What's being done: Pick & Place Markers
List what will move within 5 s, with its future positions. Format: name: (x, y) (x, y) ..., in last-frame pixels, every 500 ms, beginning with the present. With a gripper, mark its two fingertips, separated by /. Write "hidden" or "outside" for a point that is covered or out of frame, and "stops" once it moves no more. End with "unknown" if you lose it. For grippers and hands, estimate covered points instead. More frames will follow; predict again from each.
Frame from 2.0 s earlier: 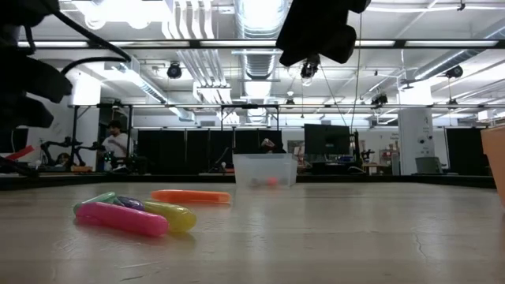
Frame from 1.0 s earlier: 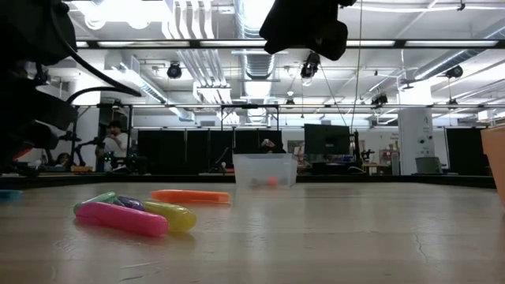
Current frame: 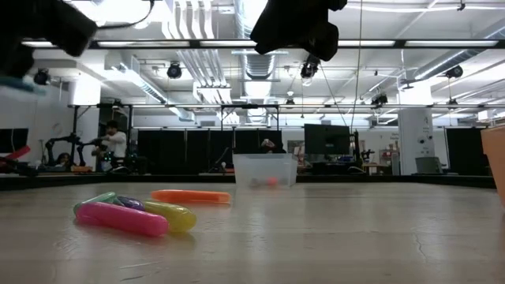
orange marker: (191, 196) (191, 196) (191, 196) (191, 196) (191, 196) (191, 196) (191, 196) (191, 196) (191, 196) (167, 128) (134, 39)
robot's right gripper: (253, 42)/(256, 51) (256, 46)/(258, 54) (257, 51)/(258, 57) (255, 54)/(256, 60) (222, 26)/(225, 34) (205, 81)/(217, 99) (193, 141)/(202, 147) (198, 186)/(206, 187) (204, 202)/(208, 202) (190, 175)/(192, 176) (143, 21)/(145, 23)

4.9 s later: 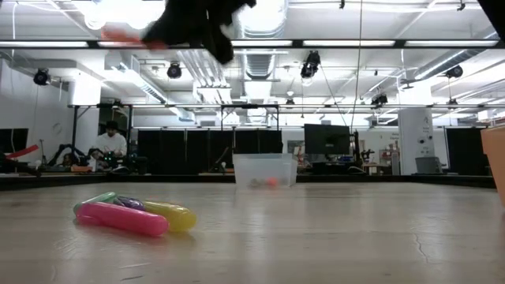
robot's right gripper: (147, 49)/(148, 51) outside outside outside outside outside outside outside (168, 9)/(184, 33) (159, 26)/(179, 51) (159, 36)/(181, 61)

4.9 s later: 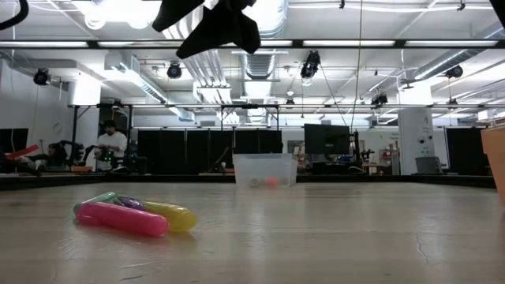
yellow marker: (166, 215) (166, 215) (166, 215) (166, 215) (182, 211) (199, 205) hidden hidden hidden hidden hidden
pink marker: (122, 219) (122, 219) (122, 219) (122, 219) (71, 220) (49, 222) (45, 223) stops
purple marker: (129, 206) (129, 206) (129, 206) (129, 206) (125, 208) (112, 208) (103, 207) stops
robot's right gripper: (158, 28)/(178, 53) (152, 64)/(181, 98) (168, 118)/(199, 145) (133, 148)/(176, 169) (138, 219)/(182, 216) (186, 231)/(190, 230) (161, 85)/(164, 87) outside outside outside outside

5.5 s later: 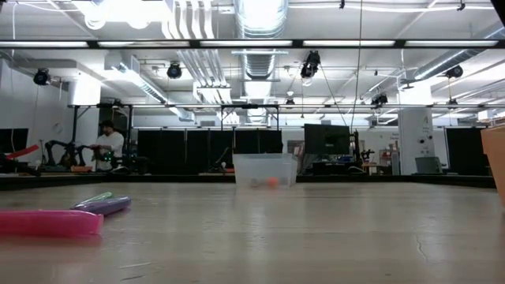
robot's right gripper: outside outside outside/(176, 22) (158, 22)/(179, 47) (146, 12)/(168, 39) (145, 15)/(168, 42) (130, 26)/(160, 59) (148, 52)/(181, 83) outside/(99, 42) (6, 90)/(75, 135) (48, 177)/(104, 192)

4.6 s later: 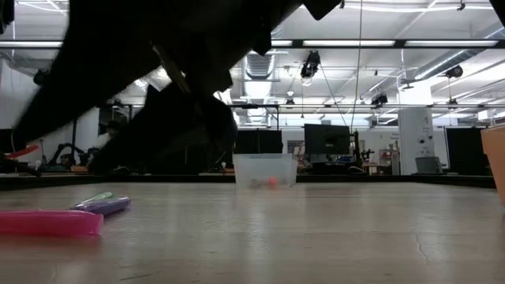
pink marker: (44, 223) (44, 223) (37, 221) (43, 220) (54, 216) (60, 211) (60, 212) (60, 213) (61, 213) (71, 209) (71, 213)
purple marker: (103, 207) (102, 208) (100, 210) (103, 209) hidden (121, 205) (117, 204) (115, 204) hidden hidden (115, 204)
robot's right gripper: (20, 125)/(86, 159) (51, 206)/(106, 213) (67, 216)/(106, 217) (50, 205)/(85, 208) (96, 214)/(107, 214) (98, 189)/(100, 190) (83, 126)/(90, 129) (58, 148)/(96, 161) (78, 200)/(105, 202) (104, 218)/(118, 217) (112, 185)/(113, 185)

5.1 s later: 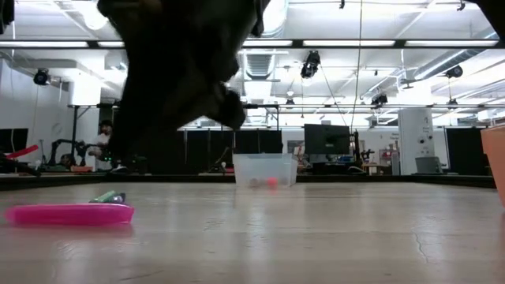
pink marker: (70, 215) (70, 215) (74, 213) (79, 212) (4, 181) hidden hidden hidden hidden hidden hidden
purple marker: (115, 204) (115, 204) hidden hidden (115, 204) (115, 204) (115, 204) (119, 203) (132, 200) stops
robot's right gripper: (112, 157)/(113, 157) (52, 117)/(62, 123) (53, 207)/(96, 211) (97, 241)/(110, 240) (72, 151)/(75, 152) (105, 84)/(106, 85) (123, 165)/(156, 176) (116, 190)/(143, 198) (150, 179)/(169, 183) (119, 160)/(142, 168) (106, 195)/(146, 204)

